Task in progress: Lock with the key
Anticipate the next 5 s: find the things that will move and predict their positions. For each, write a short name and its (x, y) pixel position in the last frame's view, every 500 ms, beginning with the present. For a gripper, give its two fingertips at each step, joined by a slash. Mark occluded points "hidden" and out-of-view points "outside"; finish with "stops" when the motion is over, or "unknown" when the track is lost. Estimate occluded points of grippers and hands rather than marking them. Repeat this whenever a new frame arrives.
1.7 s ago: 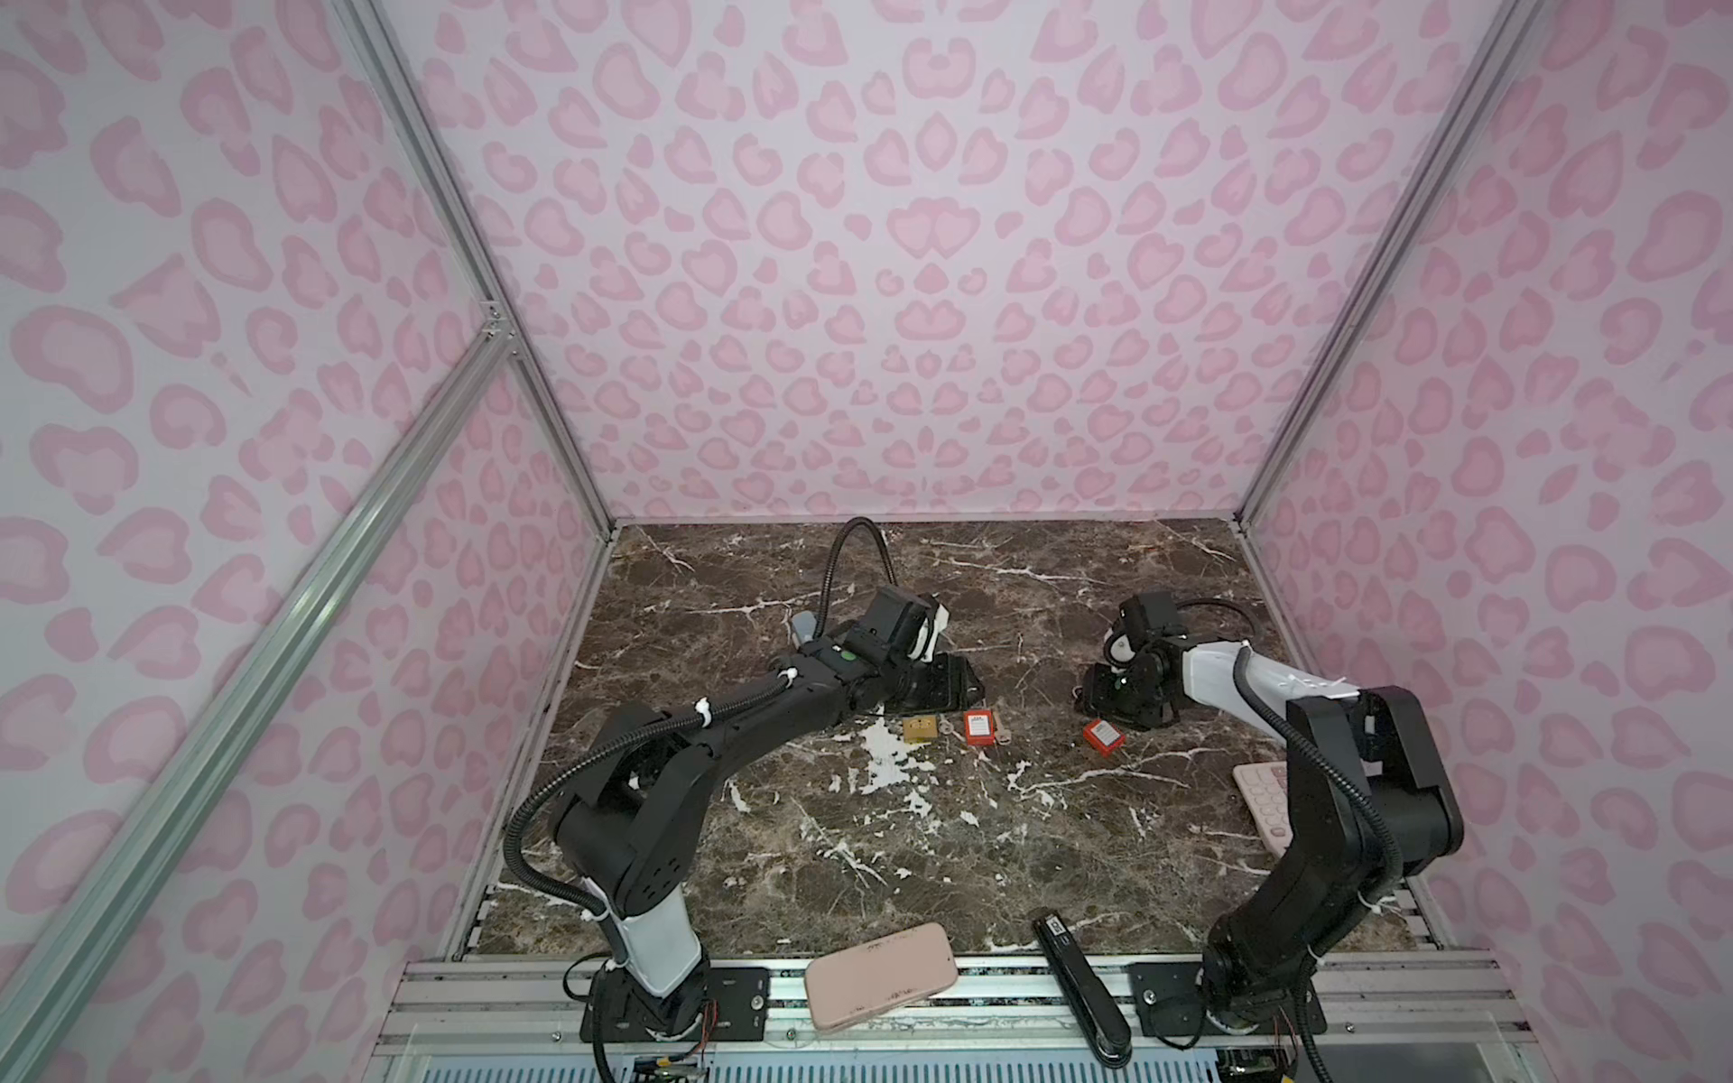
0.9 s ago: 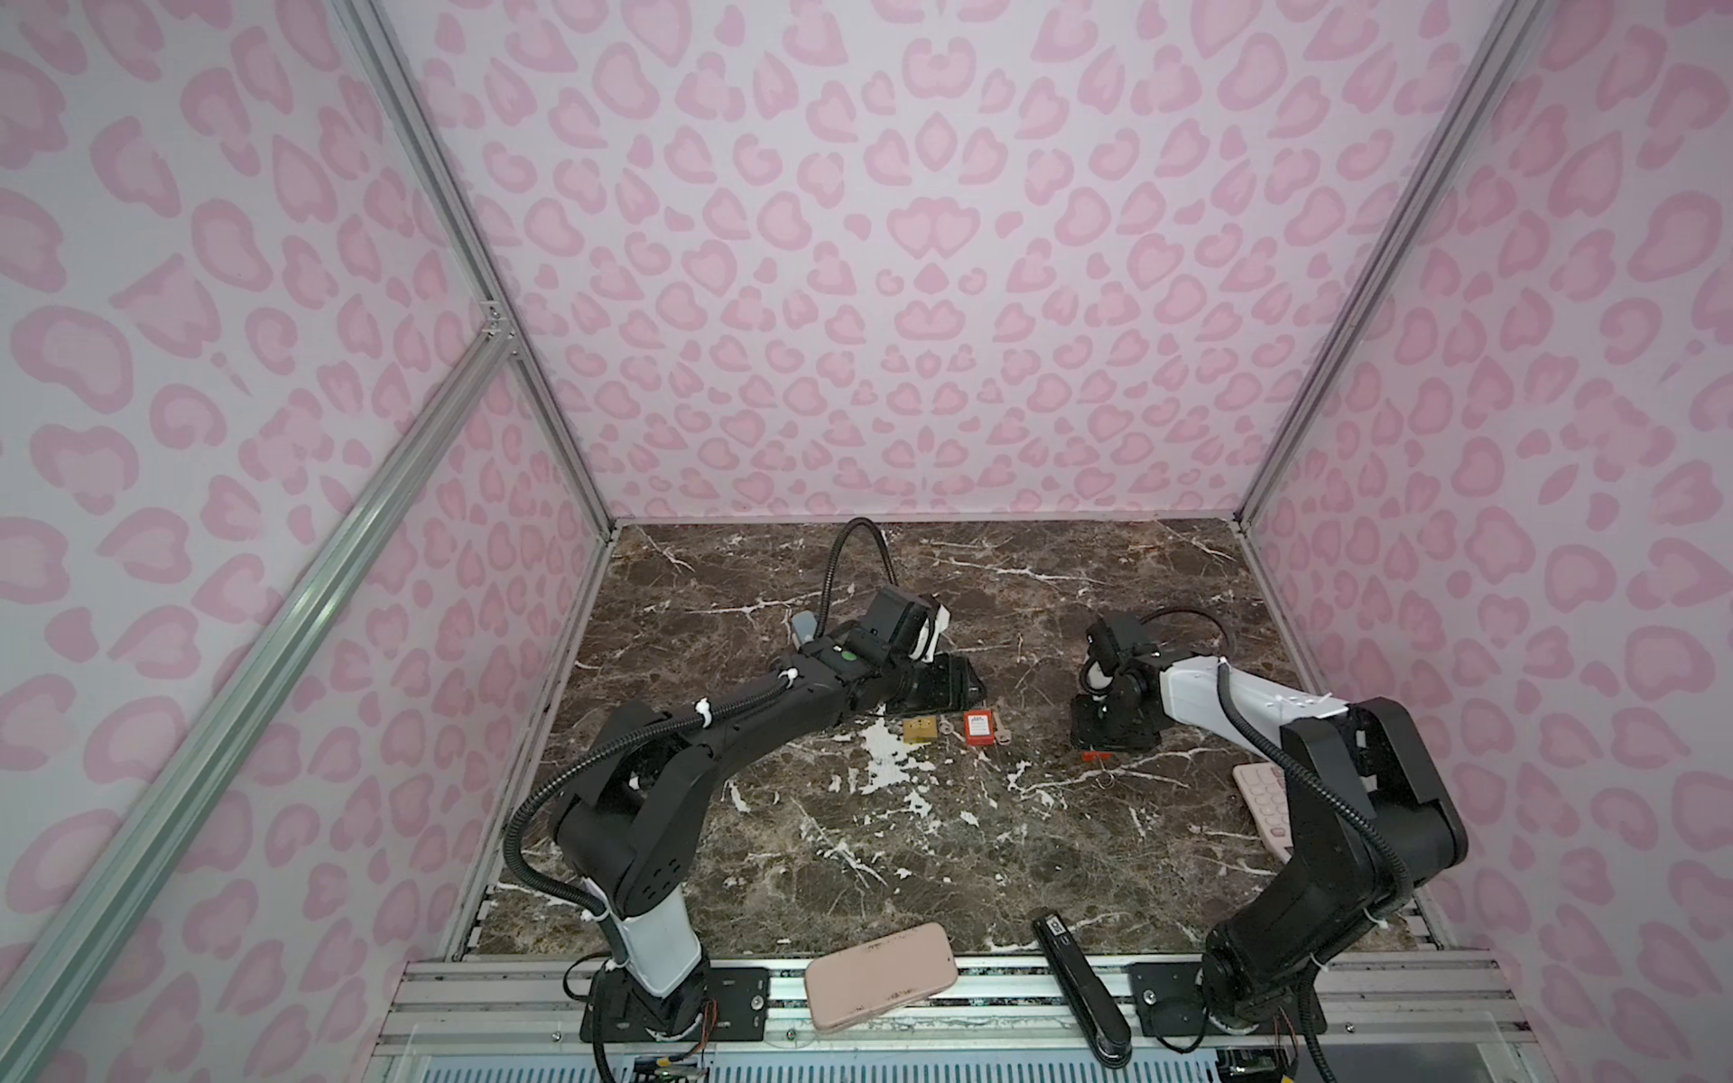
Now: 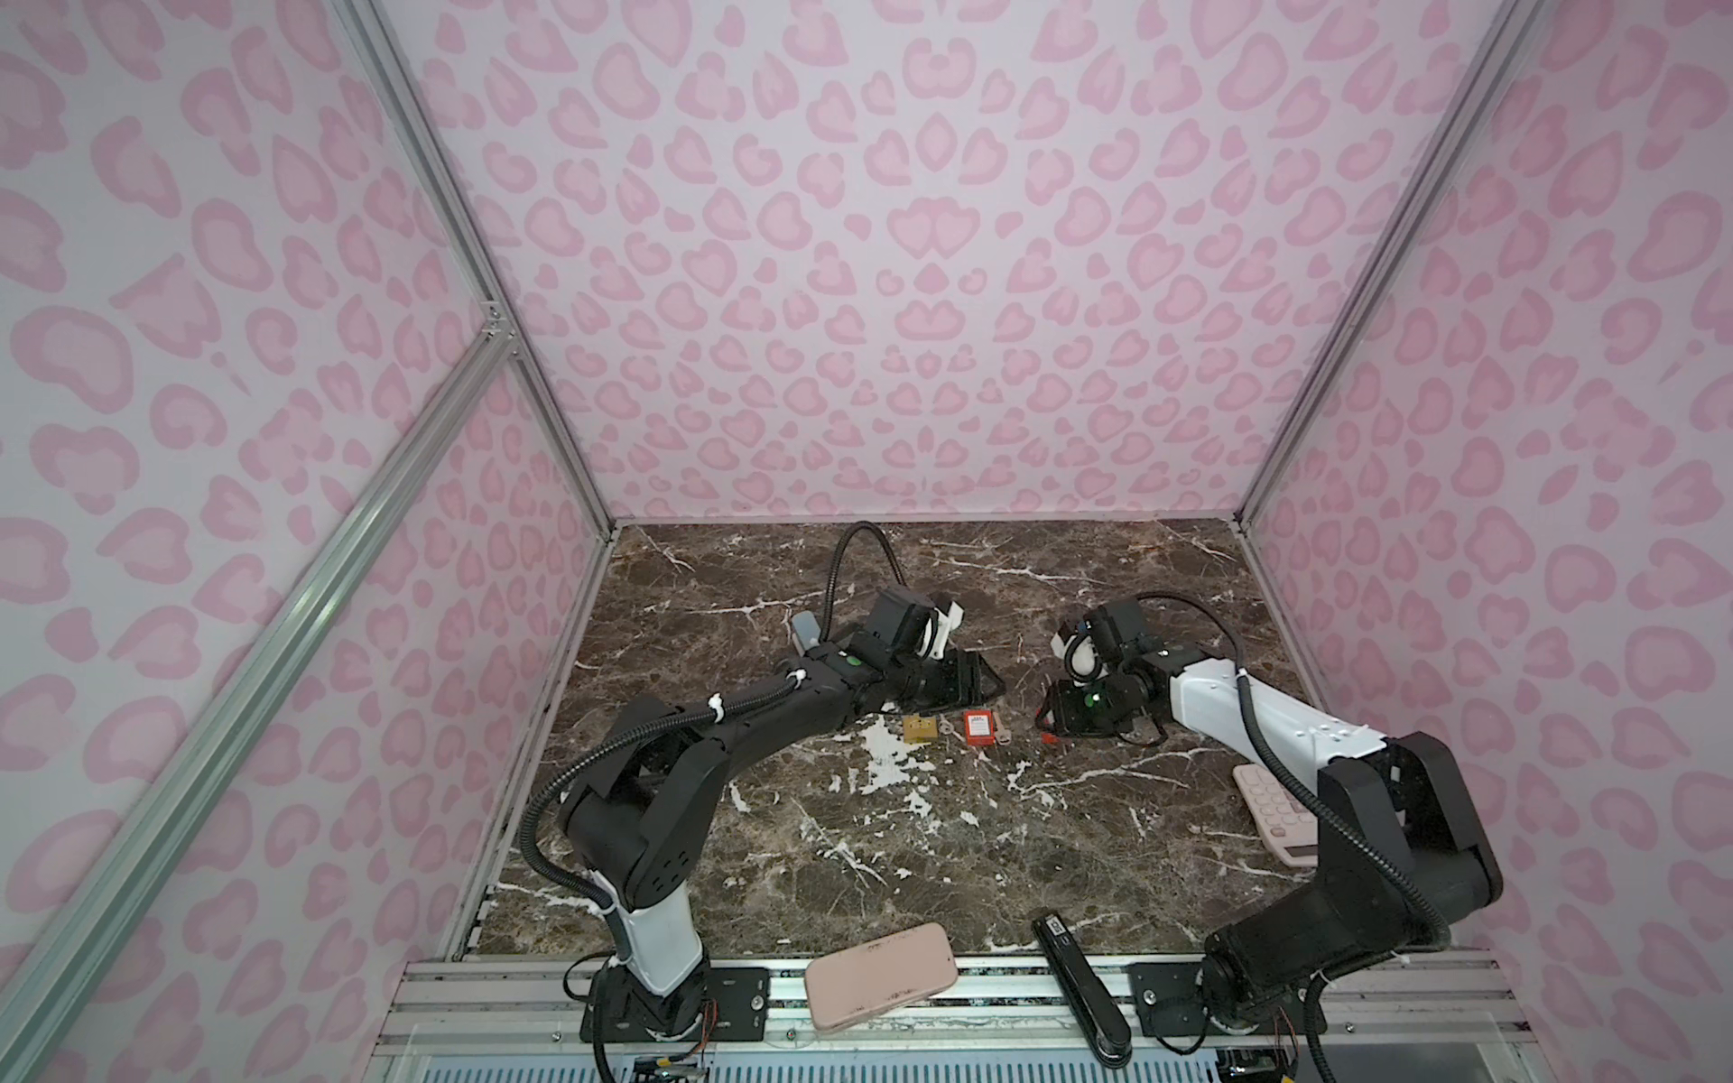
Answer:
red padlock: (1048, 734) (1017, 717) (1003, 711) (990, 706) (984, 702) (983, 701) (980, 701) (981, 700) (985, 690) (983, 672) (981, 662)
robot's left gripper: (973, 696)/(1005, 689) (977, 696)/(1008, 689) (984, 695)/(1008, 688) (990, 688)/(1000, 685) (991, 683)/(994, 683) (991, 682)/(993, 681) (989, 684)/(999, 681) (994, 680)/(996, 679) (993, 670)/(994, 670) (986, 655)/(988, 654) (980, 637)/(981, 636)
robot's right gripper: (1038, 724)/(1059, 725) (1004, 710)/(1022, 707) (991, 711)/(1009, 706) (978, 710)/(996, 704) (976, 710)/(993, 704) (974, 709)/(992, 703) (971, 710)/(989, 703) (971, 711)/(988, 704) (969, 694)/(994, 685) (989, 683)/(1013, 671) (1011, 680)/(1035, 658)

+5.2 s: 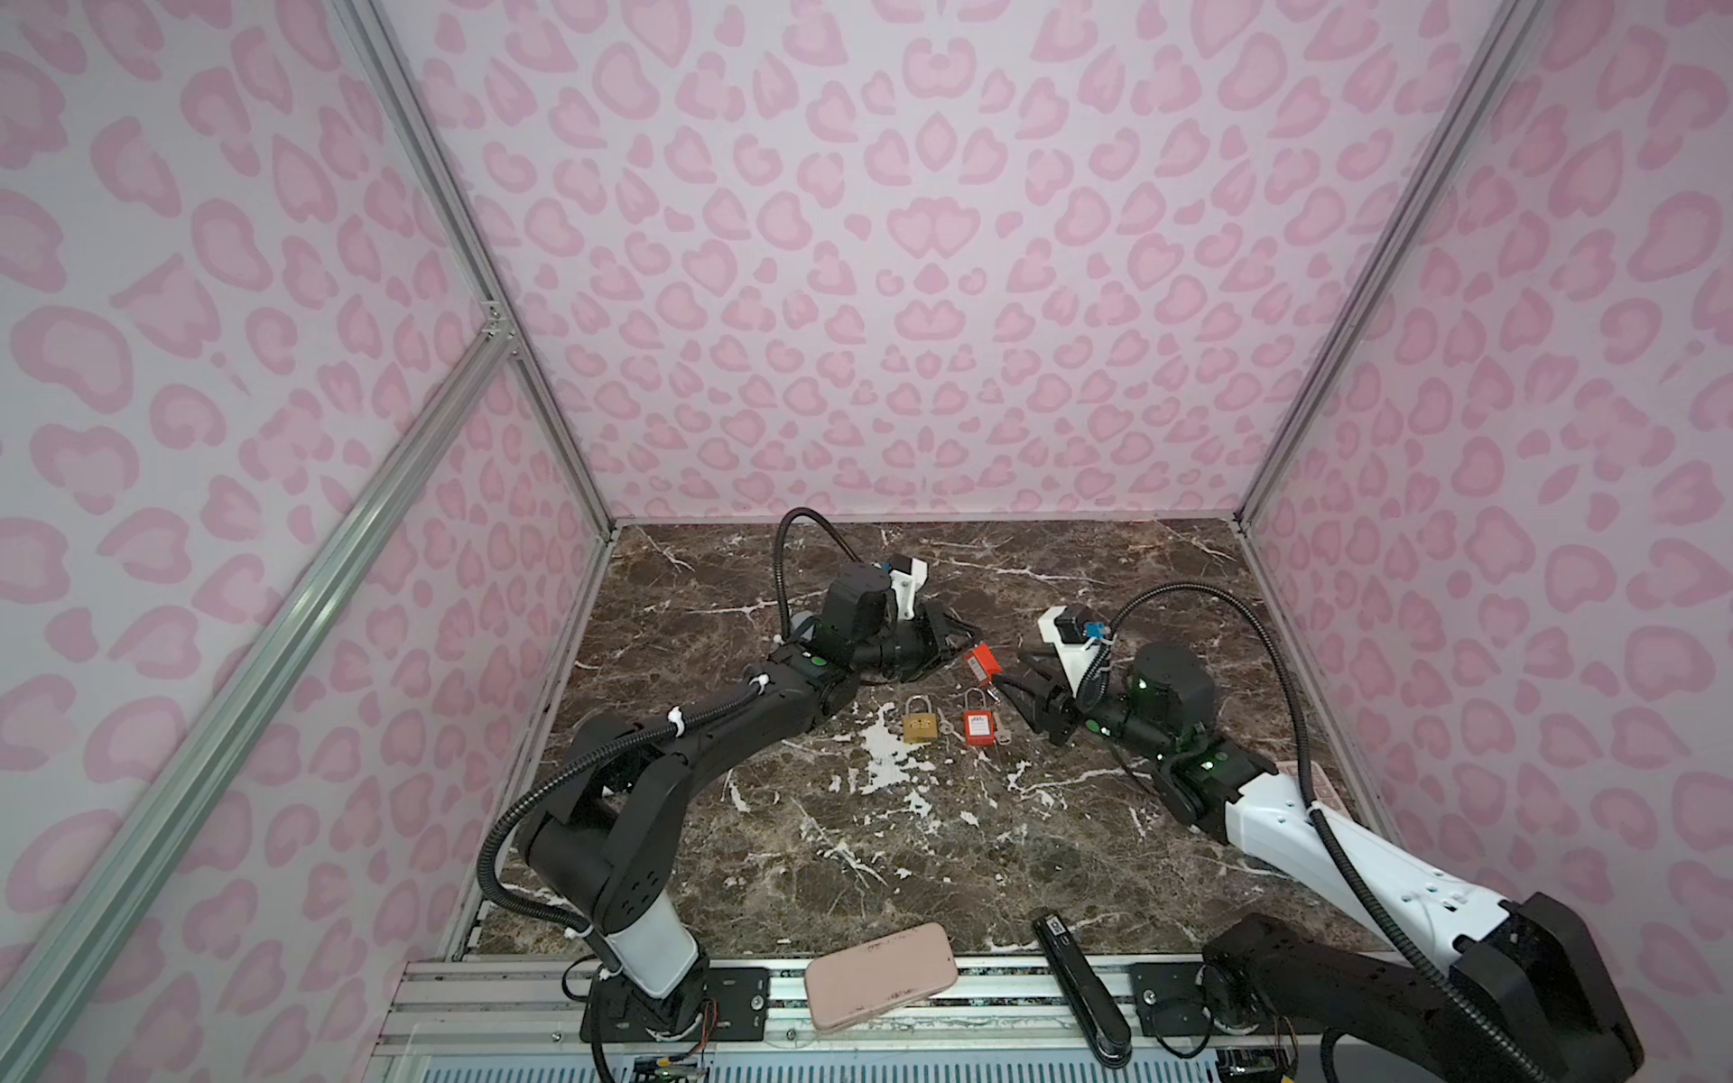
red padlock: (980, 658) (979, 653) (978, 650) (977, 651) (976, 659) (975, 667) (972, 685) (968, 678) (968, 671) (968, 674) (961, 692)
robot's left gripper: (980, 635)/(981, 634) (980, 634)/(981, 633) (980, 633)/(981, 632) (973, 637)/(989, 624) (947, 632)/(965, 618) (934, 625)/(952, 619) (934, 626)/(951, 625) (933, 630)/(942, 629) (935, 631)/(938, 631) (936, 630)/(938, 630) (915, 636)/(926, 642)
robot's right gripper: (993, 677)/(1016, 655) (976, 671)/(993, 655) (975, 671)/(986, 661) (978, 669)/(985, 663) (996, 675)/(1002, 669) (985, 682)/(990, 677) (979, 699)/(983, 693) (977, 691)/(981, 685) (976, 681)/(980, 676) (974, 681)/(977, 676) (971, 706)/(973, 697)

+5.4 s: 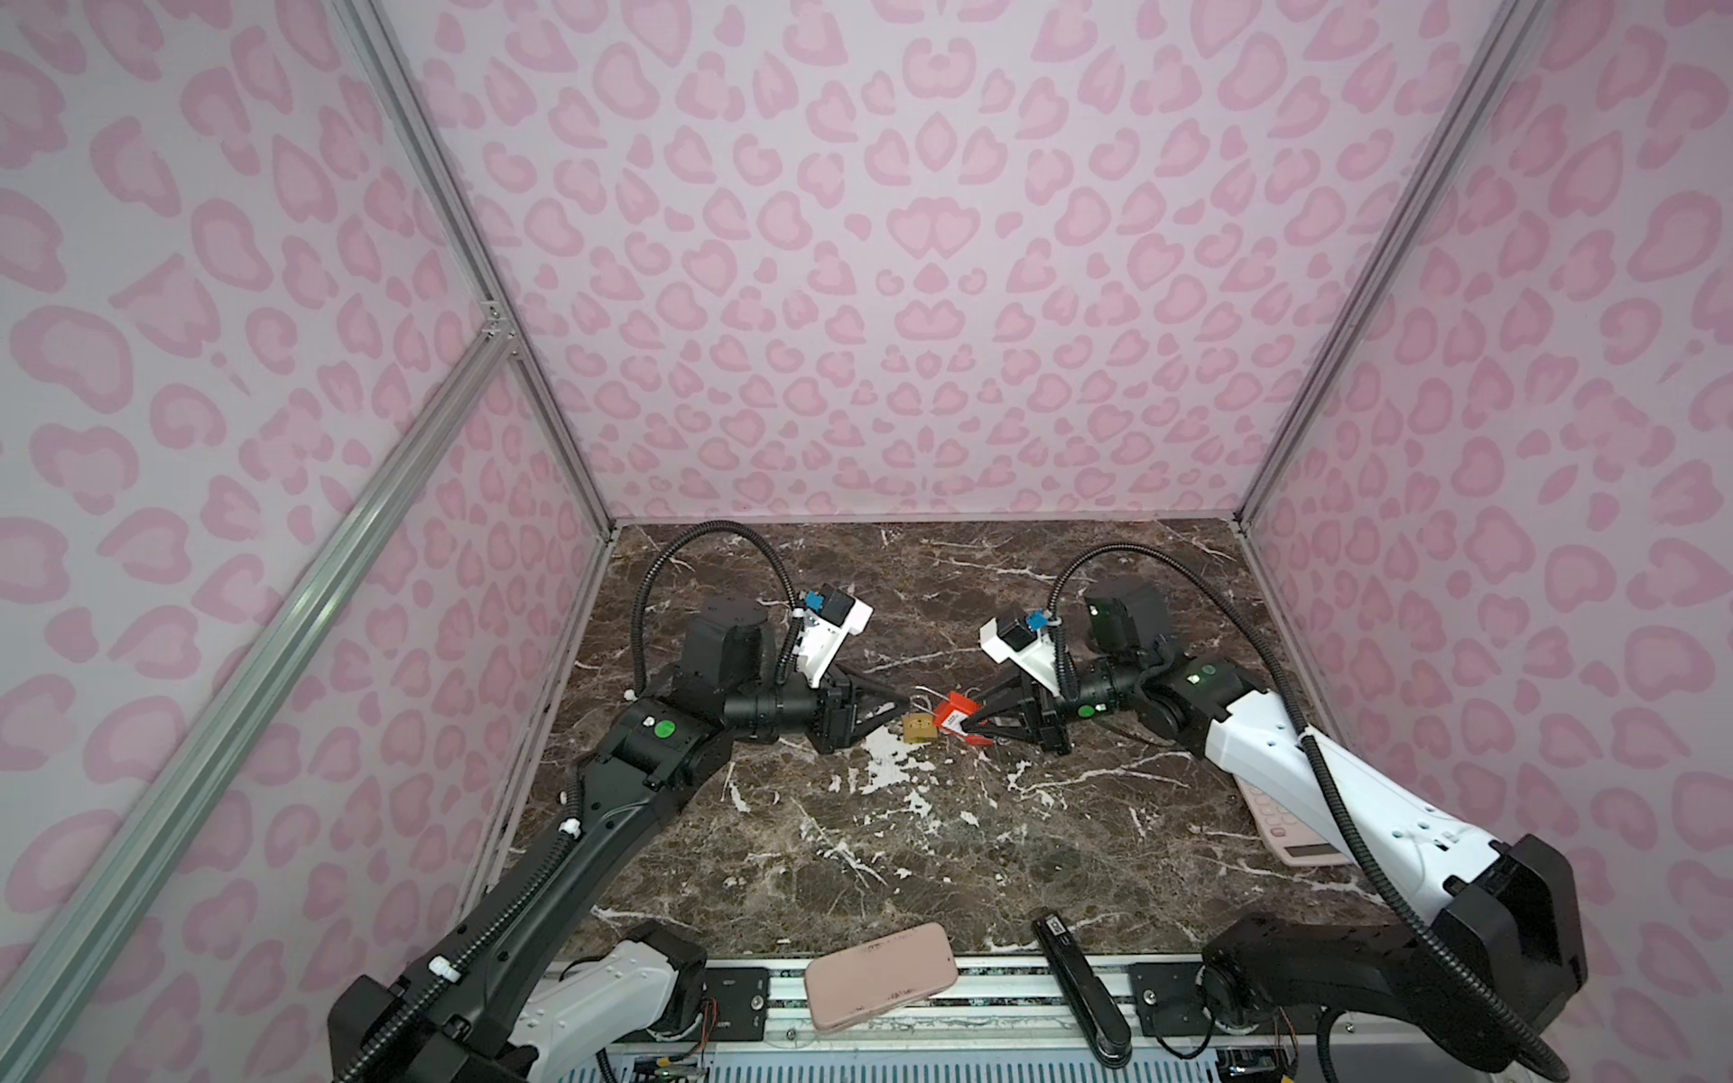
red padlock: (953, 712) (940, 720) (935, 717) (930, 713) (929, 686) (929, 664) (930, 656) (933, 654) (934, 643) (933, 633) (931, 627)
robot's left gripper: (894, 691)/(906, 703) (899, 700)/(904, 704) (906, 704)/(907, 704) (893, 680)/(911, 695) (913, 655)/(933, 670) (931, 657)/(944, 668) (935, 649)/(943, 655) (937, 647)/(940, 649) (933, 634)/(939, 637) (930, 623)/(936, 626) (930, 621)/(936, 623)
robot's right gripper: (962, 723)/(962, 714) (952, 732)/(951, 723) (951, 735)/(949, 728) (946, 730)/(945, 721) (942, 697)/(942, 689) (938, 674)/(937, 667) (938, 670)/(938, 664) (940, 674)/(939, 659) (955, 663)/(954, 648) (963, 651)/(962, 637) (953, 661)/(953, 647)

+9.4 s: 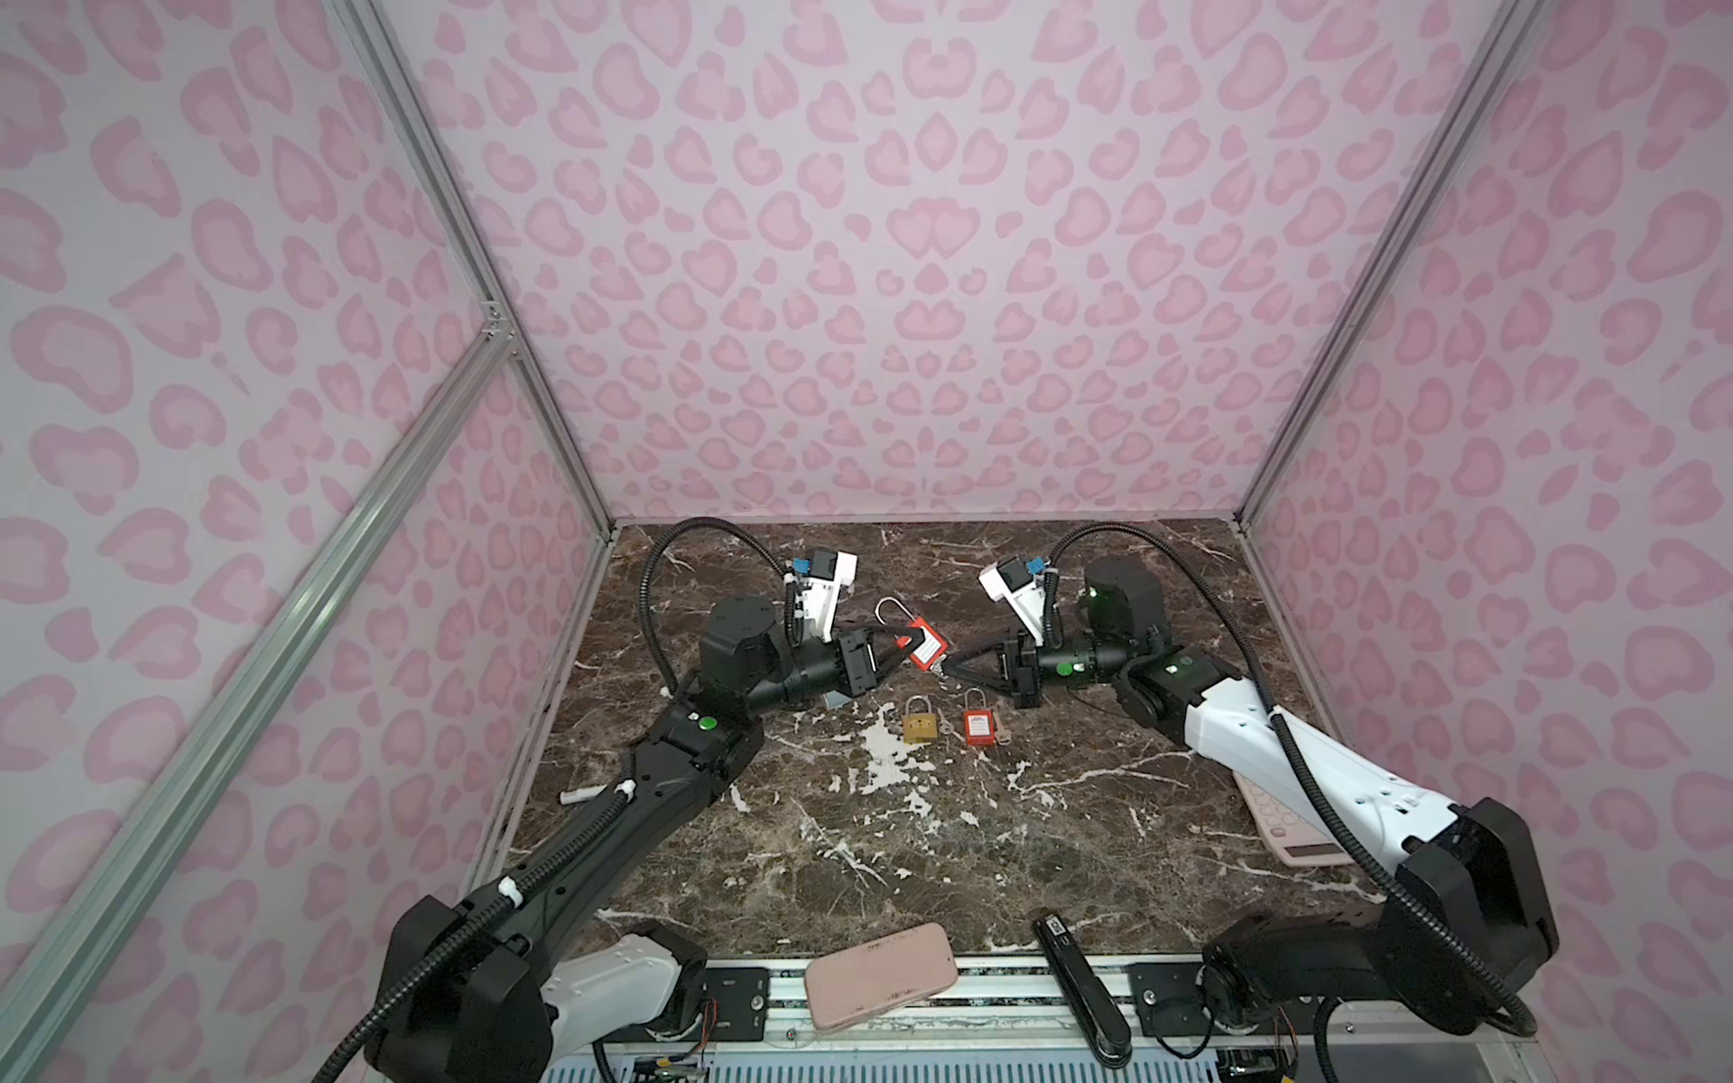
red padlock: (921, 639) (915, 636) (906, 624) (900, 613) (932, 640) (998, 693) (1016, 713) (1032, 731) stops
small silver key: (942, 669) (943, 666) (947, 671) (970, 672) (1038, 650) (1096, 646) (1112, 652) (1126, 658) stops
robot's left gripper: (911, 630)/(918, 631) (907, 627)/(913, 628) (903, 624)/(909, 625) (892, 606)/(899, 608) (929, 636)/(937, 635) (1005, 693)/(1014, 693) (1033, 715)/(1042, 715) stops
robot's right gripper: (947, 666)/(947, 665) (953, 667)/(953, 667) (954, 672)/(954, 672) (971, 675)/(972, 674) (1034, 642)/(1035, 642) (1115, 643)/(1115, 644) (1126, 650)/(1127, 651) stops

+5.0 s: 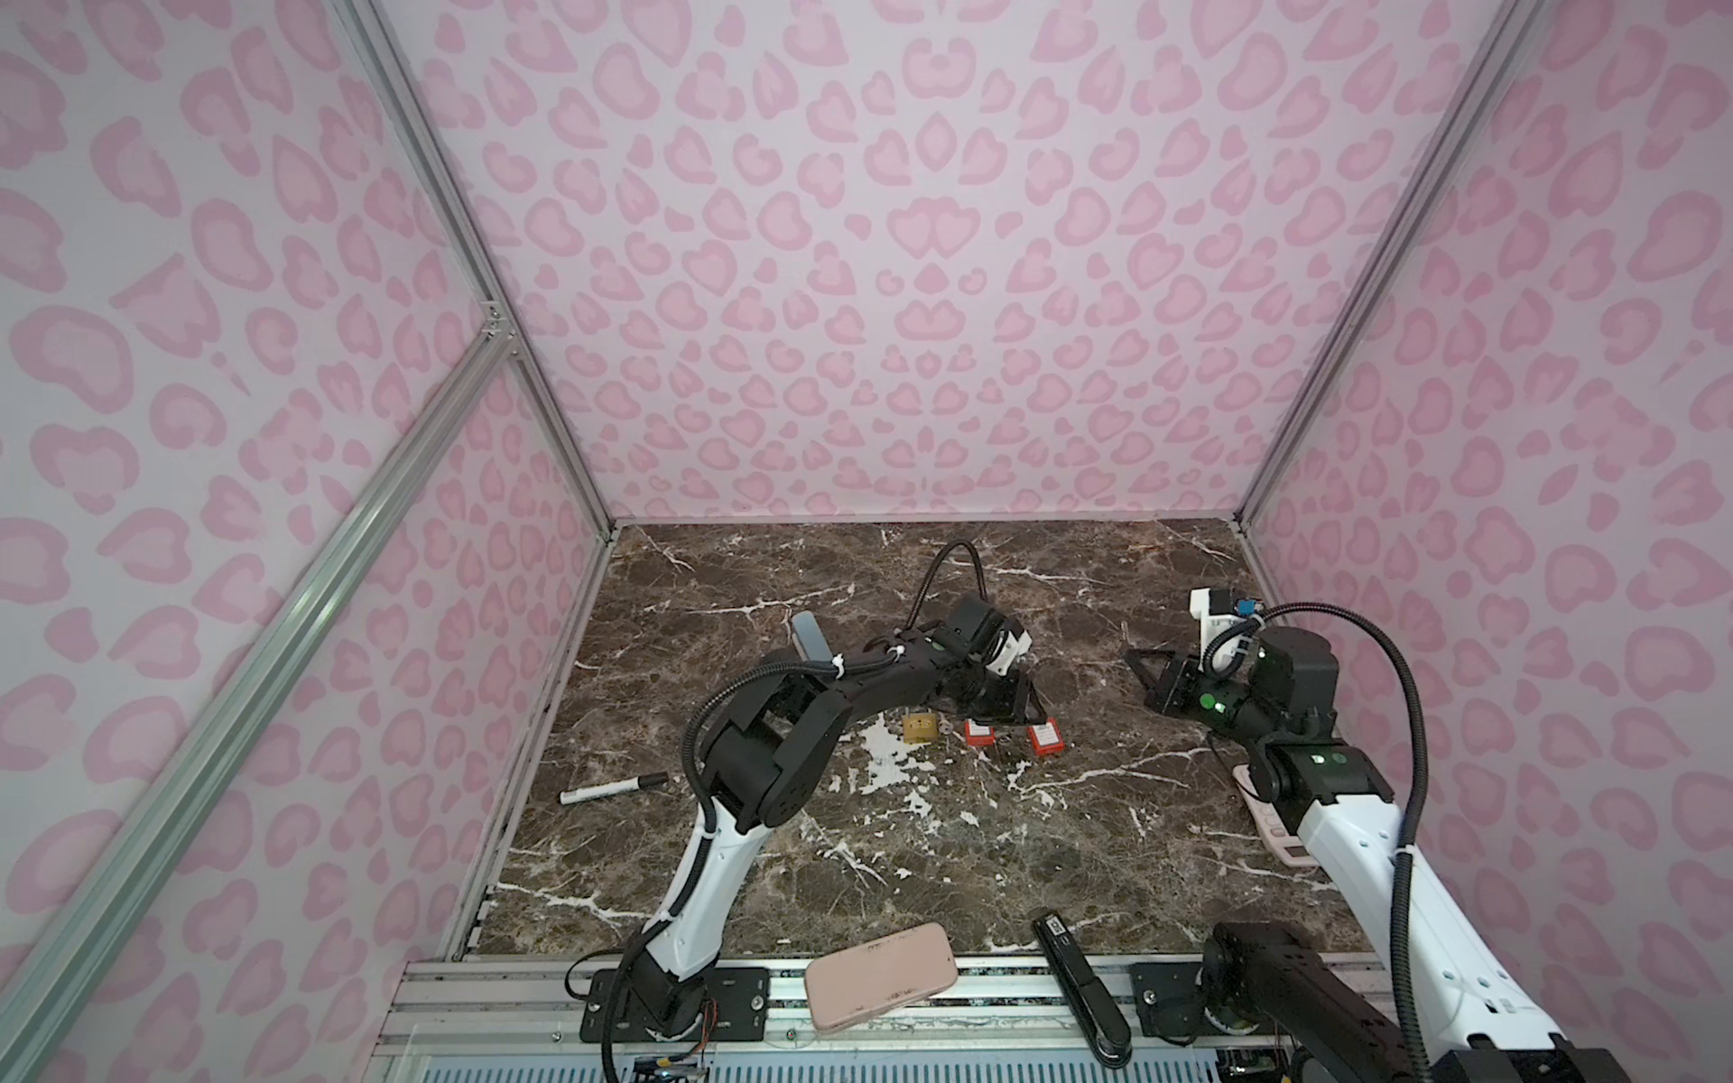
small silver key: (1126, 658) (1112, 697) (1090, 728) (1072, 738) stops
robot's left gripper: (1026, 719)/(1046, 719) (1021, 694)/(1042, 694) (1006, 675)/(1027, 672) (998, 691)/(1019, 689) (998, 691)/(1019, 688) (998, 691)/(1019, 688) (998, 690)/(1019, 687) (997, 688)/(1018, 685) (995, 690)/(1016, 687) (989, 685)/(1011, 683) (883, 622)/(943, 634)
robot's right gripper: (1128, 654)/(1129, 654) (1121, 672)/(1122, 672) (1083, 742)/(1083, 742) (1071, 742)/(1072, 742) (1061, 740)/(1062, 740) (1076, 734)/(1076, 735) (1074, 728)/(1085, 734) (1067, 721)/(1074, 724) (1049, 722)/(1056, 726) (1045, 716)/(1053, 720) (1055, 673)/(1097, 692)

